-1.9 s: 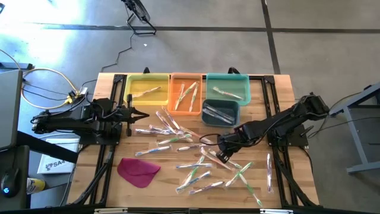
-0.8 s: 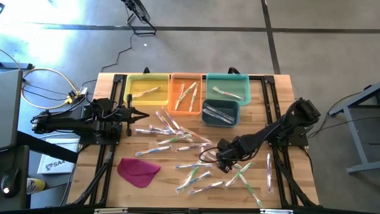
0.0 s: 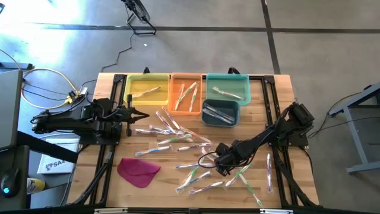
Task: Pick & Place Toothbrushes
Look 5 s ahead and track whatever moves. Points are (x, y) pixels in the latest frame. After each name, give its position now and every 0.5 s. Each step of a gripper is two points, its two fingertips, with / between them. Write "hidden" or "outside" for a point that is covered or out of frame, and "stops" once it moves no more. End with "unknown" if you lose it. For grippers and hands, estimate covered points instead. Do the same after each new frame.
green wrapped toothbrush: (226, 159) (226, 159) (226, 158) (226, 151) (217, 141) (210, 132) (203, 122) (196, 113) (194, 109) stops
robot's left gripper: (150, 116)/(150, 116) (150, 116)/(150, 116) (150, 116)/(150, 116) (150, 116)/(150, 116) (150, 116)/(150, 116) (150, 116)/(150, 116) (150, 112)/(150, 112) (154, 107)/(154, 107) (163, 96)/(164, 99) (171, 98)/(171, 103) (184, 101)/(183, 106)
robot's right gripper: (224, 162)/(227, 158) (225, 159)/(226, 157) (225, 158)/(225, 158) (228, 152)/(228, 152) (221, 143)/(221, 143) (210, 132)/(210, 132) (202, 122)/(203, 122) (196, 112)/(197, 112) (195, 111)/(195, 110) stops

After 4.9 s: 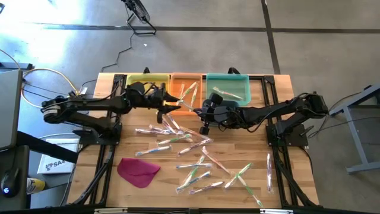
green wrapped toothbrush: (194, 109) (194, 109) (193, 109) (192, 109) (191, 108) (186, 100) (181, 90) (181, 90) (182, 93) (183, 95) (185, 95)
robot's left gripper: (182, 101)/(181, 107) (188, 104)/(187, 110) (188, 105)/(187, 108) (188, 106)/(187, 107) (188, 106)/(187, 107) (186, 97)/(186, 98) (176, 80)/(176, 81) (179, 87)/(179, 87) (180, 89)/(181, 90) (179, 87)/(181, 89) (178, 84)/(180, 86)
robot's right gripper: (194, 110)/(194, 110) (194, 110)/(194, 110) (194, 110)/(194, 110) (194, 110)/(194, 110) (193, 116)/(195, 110) (206, 119)/(208, 112) stops

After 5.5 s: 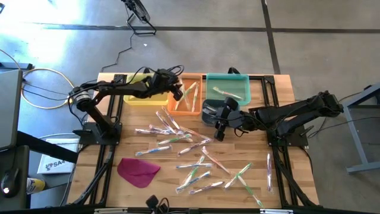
robot's left gripper: (179, 81)/(182, 84) (181, 81)/(183, 84) (181, 82)/(183, 85) (185, 89)/(185, 89) (185, 92)/(186, 93) (187, 97)/(187, 97) (175, 103)/(175, 104) (164, 105)/(164, 105) (162, 108)/(162, 108) stops
robot's right gripper: (207, 119)/(209, 114) (207, 119)/(209, 114) (207, 119)/(209, 114) (207, 119)/(209, 114) (207, 119)/(209, 114) (207, 119)/(209, 114) (207, 119)/(209, 114) (207, 116)/(209, 111) (207, 111)/(209, 106) (208, 113)/(208, 111) (207, 116)/(207, 116)

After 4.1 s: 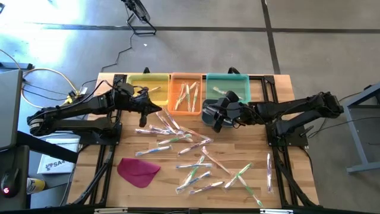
orange wrapped toothbrush: (216, 161) (216, 161) (216, 161) (216, 161) (216, 161) (216, 161) (217, 161) (218, 162) (218, 161) (219, 160) (222, 150)
robot's right gripper: (207, 110)/(209, 106) (208, 113)/(209, 112) (206, 121)/(206, 121) (212, 147)/(212, 147) (223, 158)/(223, 158) (220, 169)/(222, 163) (219, 165)/(222, 159) (221, 167)/(224, 161) (222, 164)/(223, 163) (224, 164)/(224, 164) (226, 152)/(226, 152)

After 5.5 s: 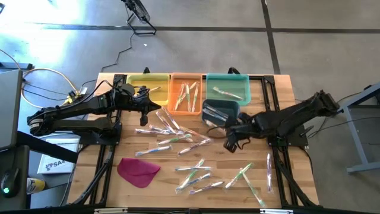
orange wrapped toothbrush: (222, 130) (224, 107) (224, 86) (225, 84) (227, 87) stops
robot's right gripper: (227, 134)/(227, 133) (228, 110)/(228, 110) (230, 87)/(230, 87) (229, 85)/(229, 85) (230, 89)/(230, 89) (232, 91)/(232, 91) (231, 89)/(232, 88) (232, 86)/(232, 83) (226, 85)/(226, 85) (214, 98)/(214, 98) (209, 115)/(209, 115)

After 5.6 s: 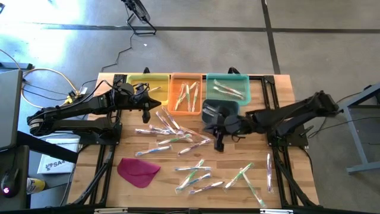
blue wrapped toothbrush: (193, 168) (193, 168) (193, 168) (193, 168) (193, 168) (193, 168) (193, 168) (195, 166) (199, 157) (203, 146) (208, 134)
robot's right gripper: (203, 130)/(203, 130) (197, 150)/(197, 150) (197, 162)/(197, 162) (200, 166)/(200, 165) (205, 166)/(206, 160) (203, 169)/(205, 163) (203, 172)/(205, 166) (204, 170)/(204, 168) (206, 169)/(206, 168) (210, 155)/(210, 155) (219, 136)/(220, 136)

